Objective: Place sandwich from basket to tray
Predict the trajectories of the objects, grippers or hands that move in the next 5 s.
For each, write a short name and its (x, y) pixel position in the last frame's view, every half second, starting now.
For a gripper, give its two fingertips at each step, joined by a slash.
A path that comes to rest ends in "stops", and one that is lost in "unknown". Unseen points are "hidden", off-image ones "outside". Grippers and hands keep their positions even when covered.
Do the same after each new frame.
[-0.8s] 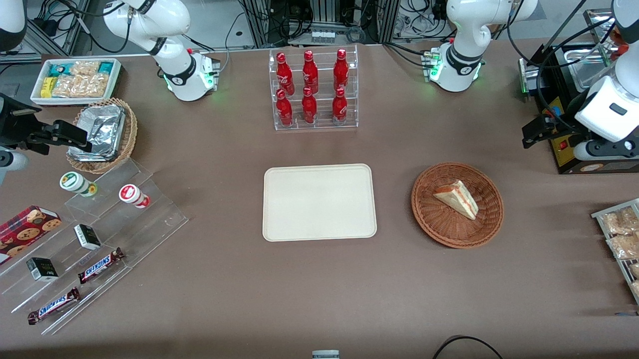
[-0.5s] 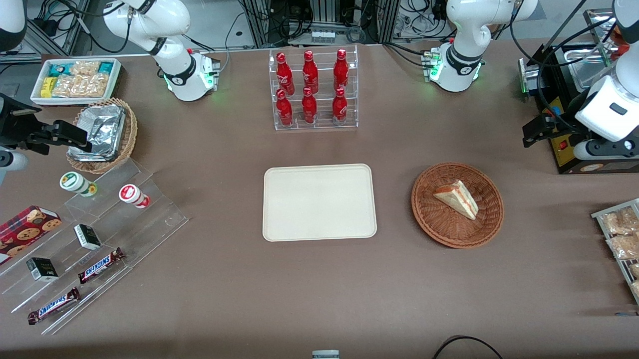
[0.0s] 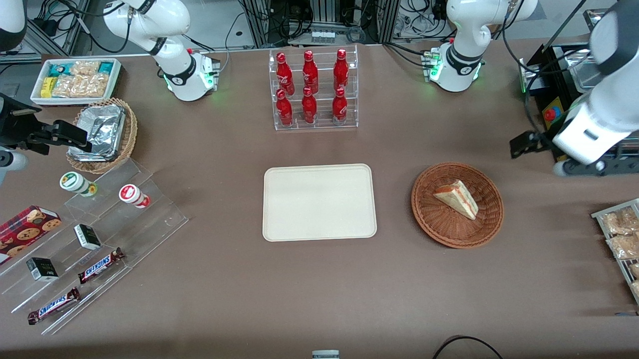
triangular sandwich: (456, 198) (456, 198) (456, 198) (456, 198) (455, 198) (452, 198) (450, 198) (405, 203) (345, 202) (326, 197) (320, 195)
gripper: (514, 155)/(553, 153) (486, 182)/(517, 173) (472, 199)/(490, 178) (457, 201)/(472, 181) (451, 205)/(465, 186) (454, 200)/(460, 191) (457, 192)/(461, 189) (396, 189)/(401, 187) (338, 187)/(343, 186) (321, 184)/(325, 184) (318, 183)/(322, 183)

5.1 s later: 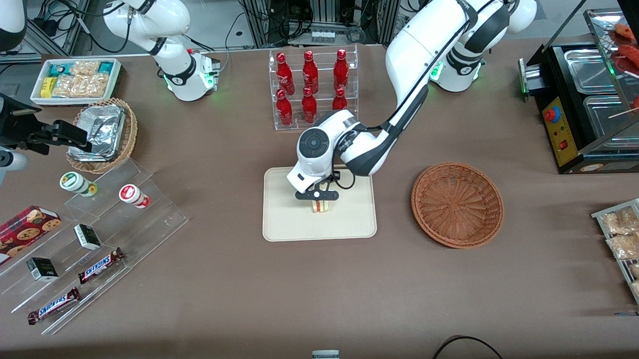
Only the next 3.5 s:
gripper: (318, 183)/(322, 183) (316, 186)/(320, 186) (308, 187)/(325, 187) (312, 183)/(341, 181) (371, 181)/(404, 171) (448, 164)/(487, 155) (502, 148)/(542, 144) (524, 149)/(566, 147)

